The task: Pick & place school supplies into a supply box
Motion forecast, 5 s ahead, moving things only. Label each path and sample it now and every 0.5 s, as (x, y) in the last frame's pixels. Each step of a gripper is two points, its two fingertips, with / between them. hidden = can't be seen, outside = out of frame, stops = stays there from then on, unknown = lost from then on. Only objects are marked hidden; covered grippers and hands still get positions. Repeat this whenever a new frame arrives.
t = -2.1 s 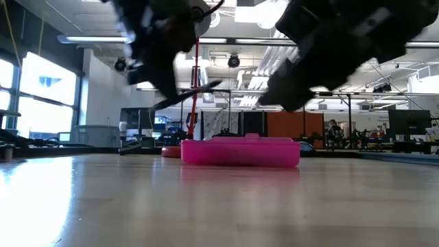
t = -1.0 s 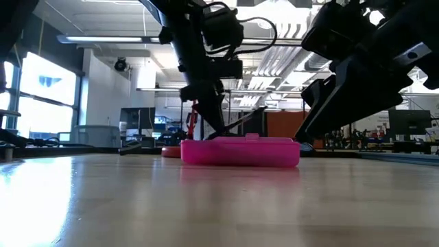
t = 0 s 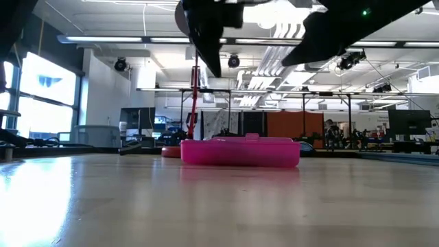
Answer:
pink plastic supply box: (240, 152) (240, 152) (240, 152) (240, 152) (241, 152) (230, 152) (226, 144) (221, 135) (217, 129) stops
robot's left gripper: (219, 78)/(219, 74) (182, 31)/(186, 27) (168, 92)/(173, 85) (184, 117)/(186, 107) (195, 152)/(203, 146) (195, 153)/(203, 148) (191, 156)/(199, 151) (188, 157)/(195, 153) (187, 158)/(195, 154) (176, 133)/(185, 126) (159, 41)/(166, 29)
robot's right gripper: (281, 63)/(285, 62) (307, 102)/(308, 102) (309, 122)/(309, 122) (296, 138)/(296, 138) (291, 148)/(291, 148) (281, 149)/(281, 149) (271, 130)/(271, 130) (256, 120)/(256, 120) (242, 108)/(242, 108) (234, 97)/(234, 97) (230, 95)/(230, 95)

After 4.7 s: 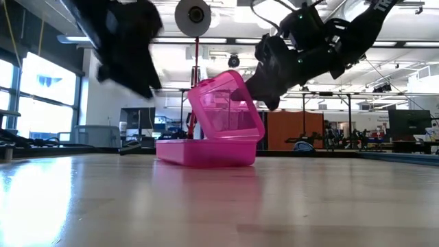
black pen: hidden hidden (182, 160) (180, 159) (192, 158) (202, 156) stops
pink plastic supply box: (215, 128) (207, 134) (181, 148) (187, 148) (200, 149) stops
robot's left gripper: (154, 99)/(162, 90) (168, 37)/(175, 26) (166, 94)/(175, 90) (157, 141)/(167, 140) (167, 134)/(177, 130) (136, 51)/(139, 43) (109, 8)/outside (115, 39)/(109, 26) (122, 59)/(115, 48) (119, 75)/(112, 66) (119, 75)/(112, 65)
robot's right gripper: (232, 95)/(232, 95) (220, 109)/(220, 109) (180, 135)/(180, 135) (185, 146)/(185, 146) (216, 108)/(216, 108) (294, 13)/(294, 13) outside (362, 14)/(362, 14) (348, 55)/(348, 55) (345, 58)/(345, 58) (345, 58)/(345, 58)

